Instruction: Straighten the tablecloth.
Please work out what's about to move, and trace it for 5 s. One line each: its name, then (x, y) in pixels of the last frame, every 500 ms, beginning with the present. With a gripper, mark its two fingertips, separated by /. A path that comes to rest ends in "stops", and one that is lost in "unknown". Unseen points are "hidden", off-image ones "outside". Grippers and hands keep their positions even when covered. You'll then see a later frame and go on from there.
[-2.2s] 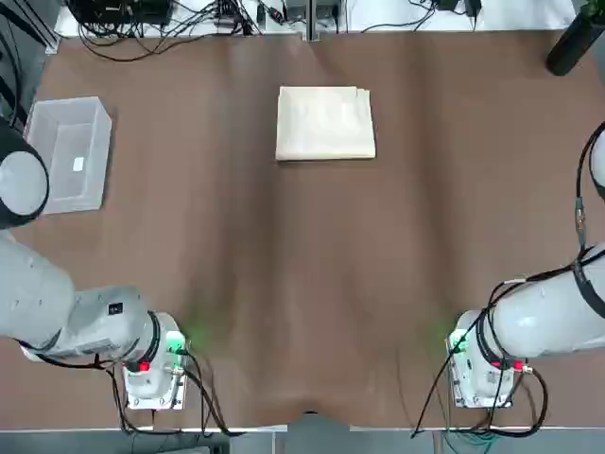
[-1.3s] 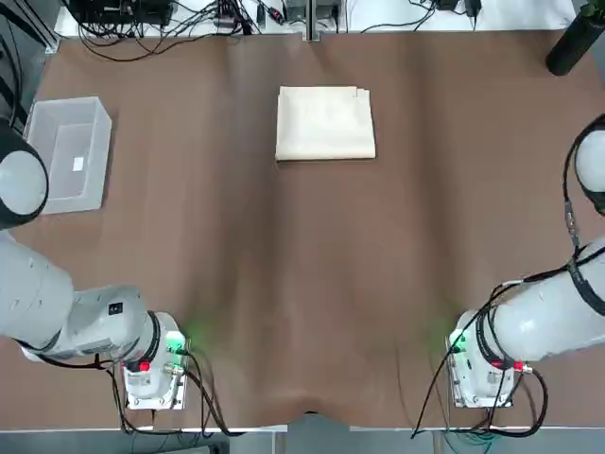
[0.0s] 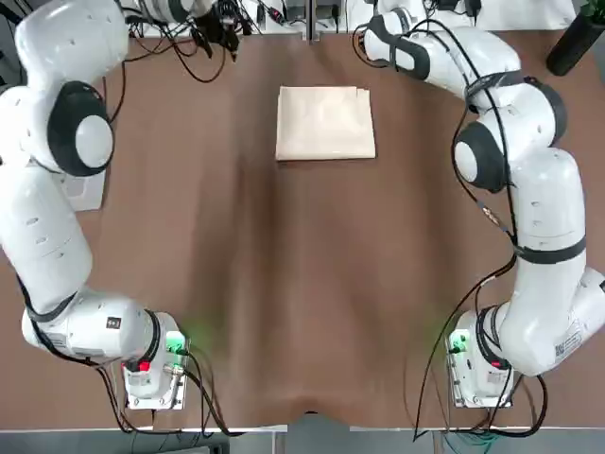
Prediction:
left gripper: (210, 57)/(234, 61) (235, 74)/(258, 73) (261, 90)/(283, 86) (269, 98)/(290, 95) (274, 103)/(291, 101) (280, 103)/(288, 103) (283, 102)/(285, 102) (285, 103)/(288, 103) (291, 116)/(294, 116) (296, 133)/(300, 134) (298, 150)/(302, 150)
right gripper: (364, 51)/(383, 55) (361, 66)/(379, 69) (357, 80)/(374, 84) (354, 89)/(368, 92) (355, 92)/(365, 95) stops

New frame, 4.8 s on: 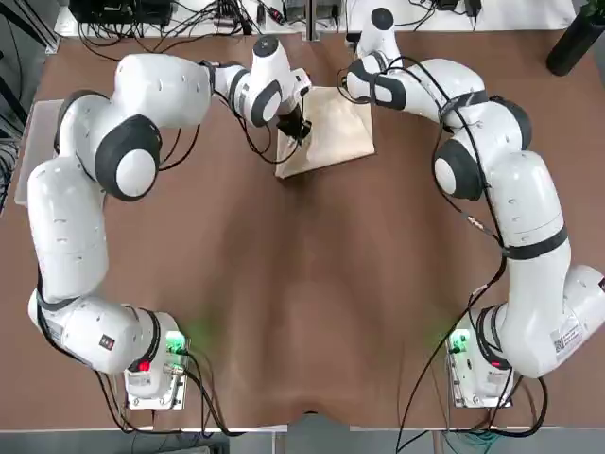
cream tablecloth: (324, 131) (324, 131) (327, 135) (330, 140) (333, 149) (336, 158) stops
left gripper: (298, 143)/(302, 144) (298, 160)/(302, 160) (301, 180)/(305, 180) (300, 190)/(306, 191) (294, 178)/(308, 183) (288, 165)/(311, 175) (264, 129)/(291, 137) (229, 77)/(257, 79) (169, 49)/(197, 50) (102, 26)/(130, 28) (100, 28)/(130, 30)
right gripper: (359, 94)/(363, 95) (359, 94)/(363, 95) (359, 94)/(363, 95) (359, 94)/(363, 95) (358, 94)/(364, 95) (358, 94)/(365, 95) (362, 89)/(376, 90) (369, 81)/(392, 81) (375, 96)/(396, 100) (381, 116)/(398, 125) (378, 128)/(392, 136)

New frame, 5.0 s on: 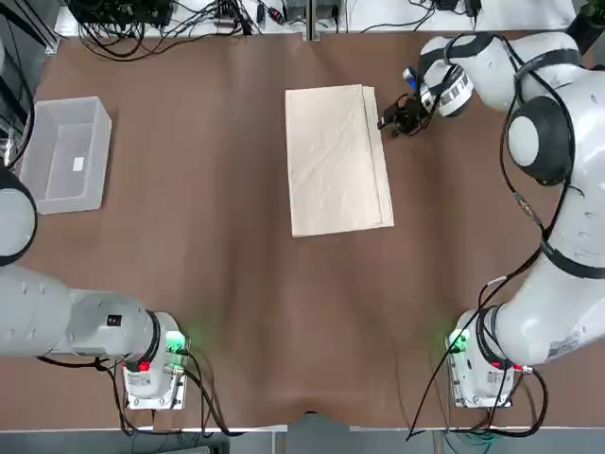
cream tablecloth: (337, 160) (337, 160) (337, 160) (337, 160) (339, 159) (344, 156) (378, 150) (423, 163) (458, 167) (475, 170) (475, 171)
left gripper: (100, 28)/(130, 30) (96, 26)/(125, 30) (92, 26)/(121, 30) (91, 26)/(119, 30) (90, 26)/(118, 30) (87, 26)/(115, 30) stops
right gripper: (378, 128)/(392, 136) (372, 132)/(384, 142) (368, 134)/(380, 144) (364, 138)/(372, 146) (364, 142)/(366, 145) (373, 140)/(375, 143) (408, 134)/(409, 138) (452, 141)/(454, 145) (487, 141)/(489, 145) (503, 146)/(505, 149) (508, 138)/(510, 142)

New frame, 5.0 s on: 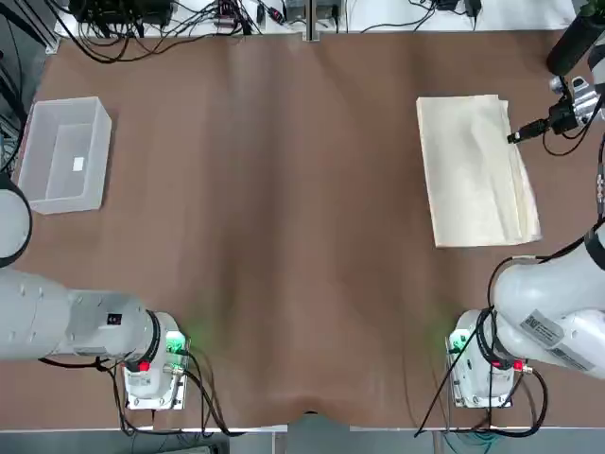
cream tablecloth: (475, 171) (475, 171) (475, 171) (475, 171) (475, 171) (475, 171) (474, 171) (473, 170) (472, 169) (471, 167) (463, 165)
right gripper: (508, 138)/(510, 142) (511, 132)/(513, 138) (507, 145)/(513, 152) (505, 154)/(512, 161) (503, 158)/(510, 165) (500, 160)/(505, 165) (496, 158)/(500, 163) (492, 151)/(495, 156) (475, 139)/(478, 143) (445, 126)/(448, 131) (411, 119)/(414, 123)

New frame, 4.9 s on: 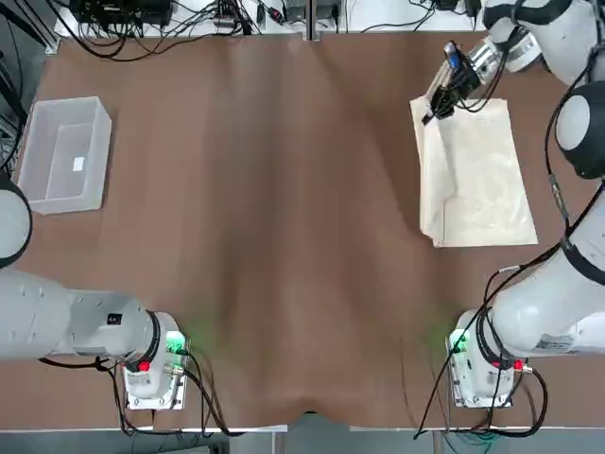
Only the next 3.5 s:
cream tablecloth: (470, 166) (433, 163) (394, 164) (376, 166) stops
right gripper: (422, 120)/(424, 124) (367, 114)/(370, 119) (325, 113)/(332, 121) (325, 105)/(341, 119) (381, 78)/(402, 83) (453, 45)/(479, 42) (508, 7)/(543, 4) (517, 5)/(553, 3)

